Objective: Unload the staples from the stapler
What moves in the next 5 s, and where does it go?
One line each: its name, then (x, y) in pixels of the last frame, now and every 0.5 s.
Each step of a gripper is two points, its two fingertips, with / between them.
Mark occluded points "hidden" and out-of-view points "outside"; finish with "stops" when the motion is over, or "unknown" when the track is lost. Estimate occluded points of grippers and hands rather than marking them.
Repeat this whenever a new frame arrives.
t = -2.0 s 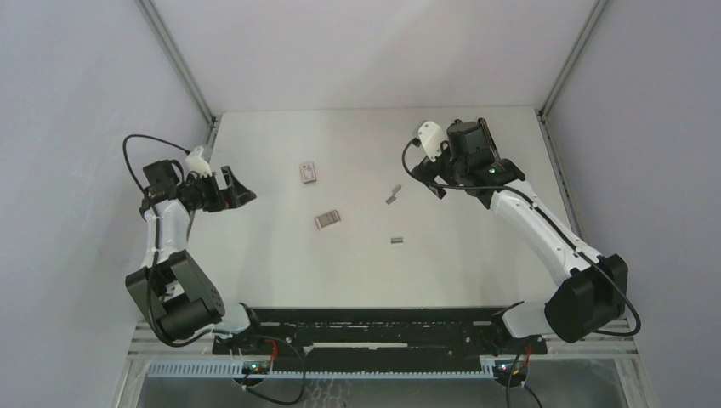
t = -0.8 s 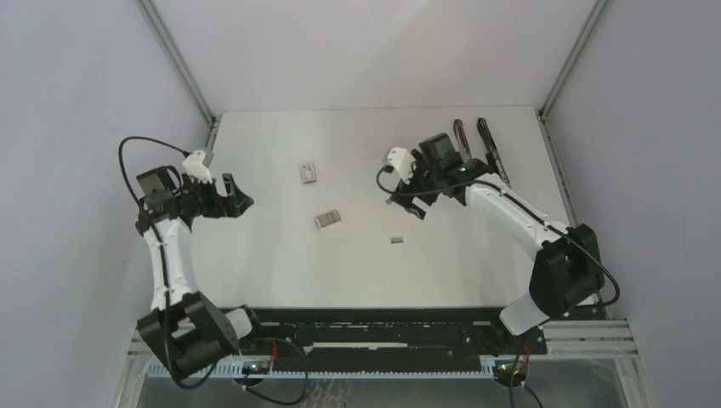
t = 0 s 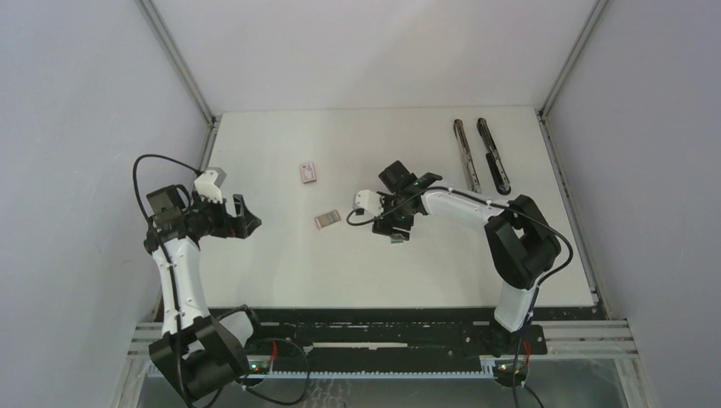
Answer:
small grey staple strip: (397, 240) (397, 240) (397, 240) (397, 240) (397, 239) (391, 229) (380, 217) (358, 211) (332, 213) (328, 216) (328, 218)
robot's right gripper: (394, 238)/(395, 219) (394, 240)/(394, 226) (395, 238)/(396, 226) (397, 239)/(398, 228) (398, 236)/(398, 233) (397, 235)/(397, 234) (380, 216)/(380, 216) (358, 210)/(358, 210) (329, 209)/(329, 209) (323, 214)/(323, 214) (322, 214)/(323, 214)

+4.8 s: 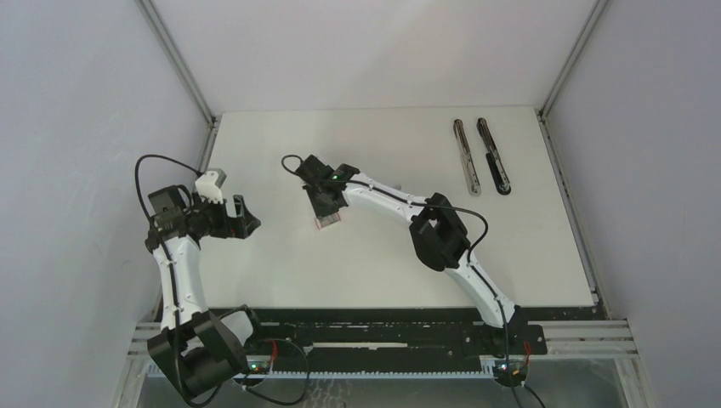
robot's right gripper: (323, 215)/(323, 215) (325, 215)/(325, 214) (326, 216)/(327, 216) (327, 216)/(328, 216) (328, 217)/(329, 217) (326, 218)/(330, 217) (327, 217)/(332, 215) (325, 213)/(331, 210) (326, 203)/(343, 196) (327, 208)/(346, 200) (326, 216)/(344, 209)

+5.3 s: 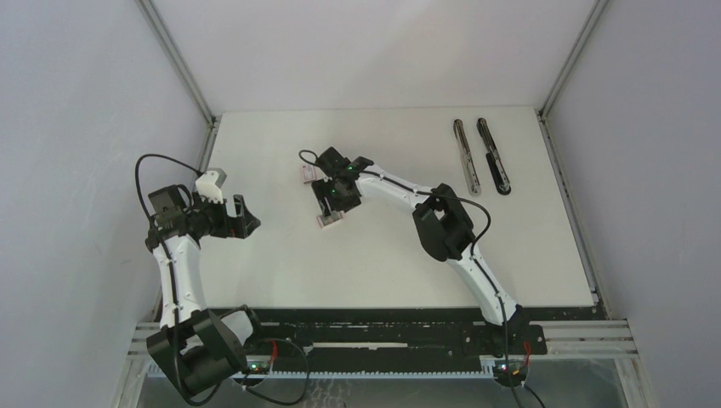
robot's right gripper: (327, 217)/(345, 210) (328, 217)/(344, 211) (327, 217)/(344, 210) (326, 218)/(343, 210) (327, 217)/(343, 210) (329, 216)/(342, 210) (332, 215)/(342, 210) (333, 214)/(341, 210) (335, 213)/(340, 211) (333, 213)/(342, 209) (336, 206)/(346, 200)

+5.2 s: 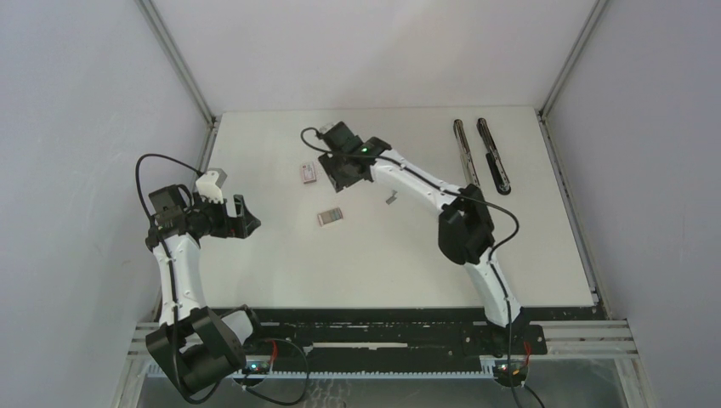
robot's left gripper: (233, 219)/(259, 221) (233, 218)/(259, 221) (233, 218)/(259, 221) (233, 218)/(259, 221) (233, 218)/(259, 221) (264, 199)/(288, 207) (328, 158)/(351, 170) (380, 154)/(401, 170) (396, 170)/(408, 179) (400, 186)/(407, 191) (397, 186)/(404, 191)
robot's right gripper: (339, 186)/(352, 178) (389, 196)/(402, 189) (394, 200)/(403, 197) (394, 187)/(405, 183) (402, 186)/(412, 183) (407, 195)/(417, 193) (411, 190)/(420, 190) (459, 151)/(469, 152) (468, 156)/(479, 157) stops

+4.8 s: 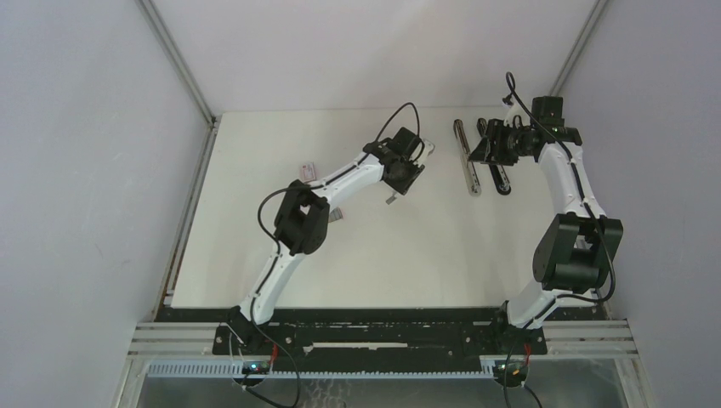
robot's left gripper: (398, 186)/(406, 192) (395, 189)/(401, 193) (396, 190)/(399, 192) (395, 189)/(398, 190) (395, 188)/(398, 189) (392, 186)/(395, 187) (390, 184)/(393, 185) stops

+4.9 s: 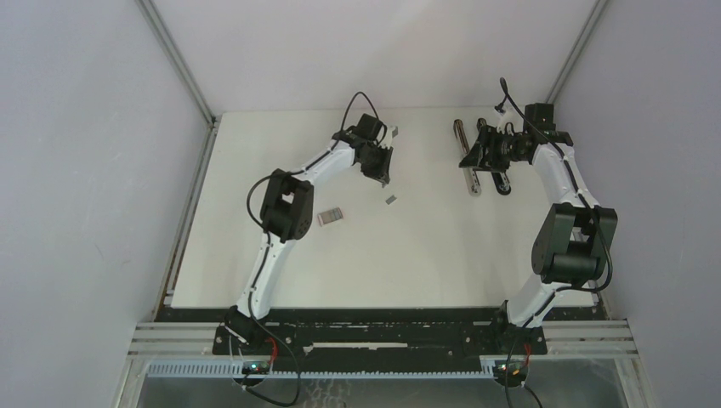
robot's left gripper: (386, 181)/(389, 182) (387, 182)/(388, 182) (388, 182)/(389, 182) (392, 186)/(394, 187) (387, 184)/(389, 184) (382, 181)/(386, 181) (378, 181)/(384, 180) (378, 186)/(385, 183) (368, 183)/(378, 184) (372, 185)/(382, 189) (377, 185)/(385, 189)
robot's right gripper: (461, 165)/(473, 167) (460, 165)/(473, 167) (460, 165)/(473, 168) (459, 166)/(472, 169) (457, 167)/(470, 169) (445, 171)/(457, 174) (401, 172)/(412, 173) (400, 170)/(410, 168) (424, 155)/(436, 150) (447, 152)/(461, 150) (450, 151)/(463, 150)

